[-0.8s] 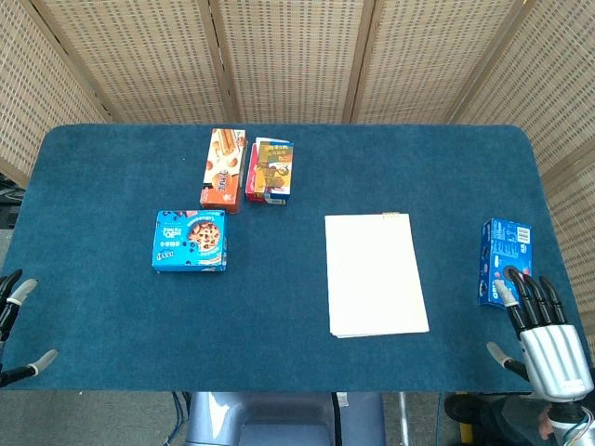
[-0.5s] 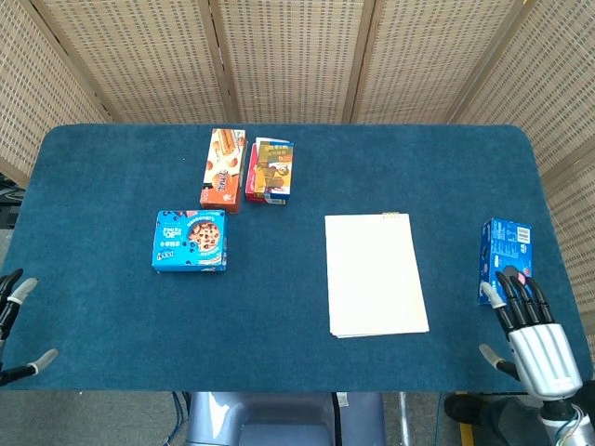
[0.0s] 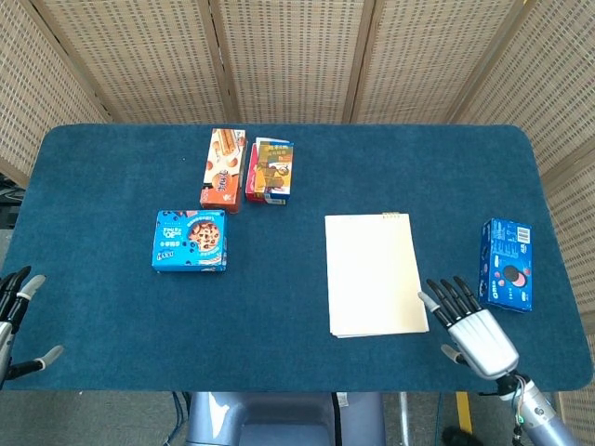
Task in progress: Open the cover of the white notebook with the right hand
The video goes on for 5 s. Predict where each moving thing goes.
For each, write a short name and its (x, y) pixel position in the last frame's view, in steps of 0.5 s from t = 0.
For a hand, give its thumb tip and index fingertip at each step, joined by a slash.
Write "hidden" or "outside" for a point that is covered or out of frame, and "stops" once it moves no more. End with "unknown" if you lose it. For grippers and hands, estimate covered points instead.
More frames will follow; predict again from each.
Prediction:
white notebook: (375, 274) (375, 274) (375, 274) (375, 274) (372, 271) (365, 263) (359, 256) (355, 251) (356, 252) (361, 262) (369, 291)
right robot hand: (443, 347)/(419, 294) (431, 342)/(406, 299) (421, 340)/(395, 302) (416, 337)/(391, 300) (413, 330)/(389, 293) (404, 319)/(383, 281) (395, 307)/(373, 263) (390, 296)/(365, 253) (388, 288)/(374, 263) (398, 289)/(391, 278) (406, 326)/(401, 317)

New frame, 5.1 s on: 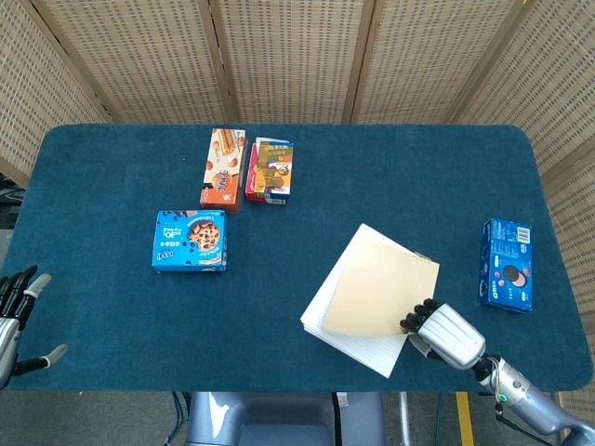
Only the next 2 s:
white notebook: (371, 298) (368, 322) (373, 312) (393, 277) (394, 276)
left robot hand: (67, 347)/(50, 276) (69, 347)/(53, 277) (68, 345)/(52, 275) (69, 339)/(53, 270) (73, 336)/(59, 268)
right robot hand: (408, 334)/(403, 326) (408, 353)/(403, 345) (438, 292)/(429, 254) (469, 230)/(477, 191) (465, 234)/(482, 177)

